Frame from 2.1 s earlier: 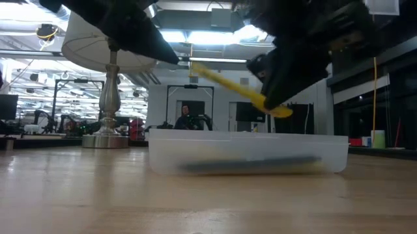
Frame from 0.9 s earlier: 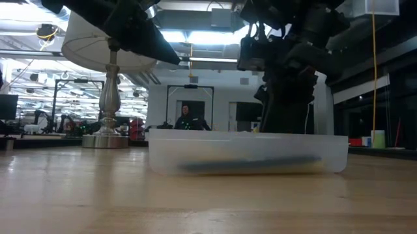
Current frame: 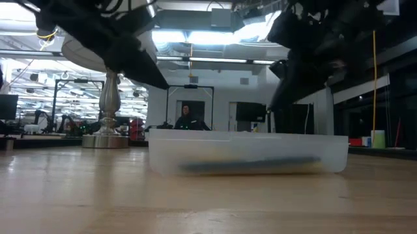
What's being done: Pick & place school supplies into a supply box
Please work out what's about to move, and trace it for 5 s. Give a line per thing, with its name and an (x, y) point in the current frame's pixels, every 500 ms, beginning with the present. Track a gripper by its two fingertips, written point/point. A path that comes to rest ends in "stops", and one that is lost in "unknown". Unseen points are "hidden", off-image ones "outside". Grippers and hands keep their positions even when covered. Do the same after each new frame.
yellow pen-like tool: (239, 153) (239, 153) (239, 153) (239, 153) (239, 153) (239, 153) (239, 153) (240, 154) (239, 154) (221, 155) (221, 154)
translucent supply box with pink lid: (248, 152) (248, 152) (248, 152) (248, 152) (248, 152) (248, 152) (248, 152) (248, 152) (248, 153) (231, 153) (230, 147)
robot's left gripper: (168, 86)/(168, 86) (167, 101)/(167, 101) (161, 109)/(162, 109) (163, 109)/(165, 108) (164, 115)/(167, 116) (162, 123)/(164, 124) (163, 137)/(164, 138) (162, 137)/(163, 138) (162, 138)/(163, 139) (159, 140)/(159, 140) (167, 134)/(167, 134)
robot's right gripper: (272, 110)/(271, 110) (265, 91)/(264, 91) (261, 101)/(260, 101) (263, 114)/(263, 114) (258, 86)/(258, 86) (252, 77)/(252, 77) stops

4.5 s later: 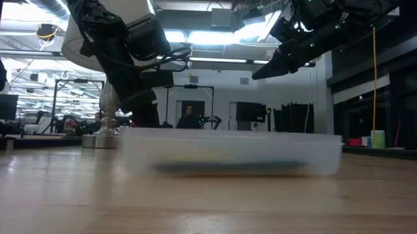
yellow pen-like tool: (221, 155) (221, 154) (220, 154) (218, 153) (211, 153) (197, 152) (197, 151) (196, 152) hidden hidden hidden
translucent supply box with pink lid: (231, 153) (230, 147) (229, 142) (227, 136) (223, 129) (210, 126) (213, 124) (213, 122) (215, 123) (218, 123) (220, 122)
robot's left gripper: (159, 140)/(159, 140) (167, 134)/(167, 134) (177, 118)/(177, 118) (183, 95)/(183, 95) (184, 81)/(184, 81) (183, 74)/(183, 74) (187, 71)/(187, 71) (189, 68)/(189, 68) (190, 68)/(190, 68) (195, 59)/(195, 63) (186, 28)/(187, 32)
robot's right gripper: (253, 78)/(253, 78) (253, 78)/(253, 78) (254, 80)/(254, 80) (262, 84)/(262, 84) (264, 110)/(264, 110) (259, 103)/(259, 104) (253, 97)/(253, 97) (256, 93)/(255, 94) (255, 94)/(255, 95) (255, 94)/(254, 95) (254, 90)/(254, 91)

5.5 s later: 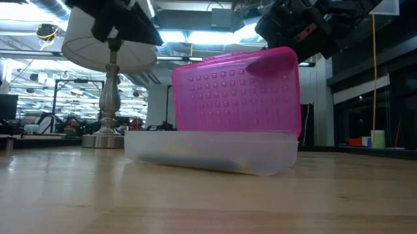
translucent supply box with pink lid: (219, 117) (211, 140) (209, 140) stops
robot's left gripper: (163, 40)/(163, 42) (143, 46)/(142, 46) (135, 46)/(134, 46) (128, 59)/(127, 59) (116, 44)/(116, 44) (100, 56)/(100, 56) (102, 53)/(102, 53) (110, 49)/(110, 49) (114, 54)/(114, 54) (116, 57)/(116, 57) (113, 67)/(113, 67)
robot's right gripper: (249, 69)/(248, 69) (249, 68)/(248, 68) (231, 93)/(231, 93) (218, 79)/(217, 79) (226, 48)/(226, 48) (229, 66)/(229, 67) (232, 69)/(232, 69) (233, 72)/(233, 72) (251, 64)/(251, 64) (284, 63)/(284, 63) (299, 43)/(298, 44)

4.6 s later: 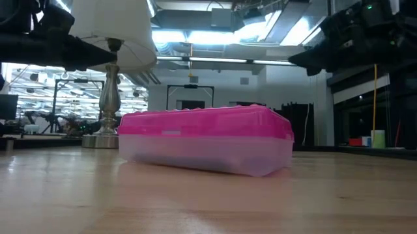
robot's left gripper: (117, 58)/(117, 58) (112, 68)/(112, 68) stops
robot's right gripper: (288, 60)/(288, 60) (300, 43)/(300, 43) (300, 43)/(299, 43) (374, 17)/(373, 18) outside outside outside stops

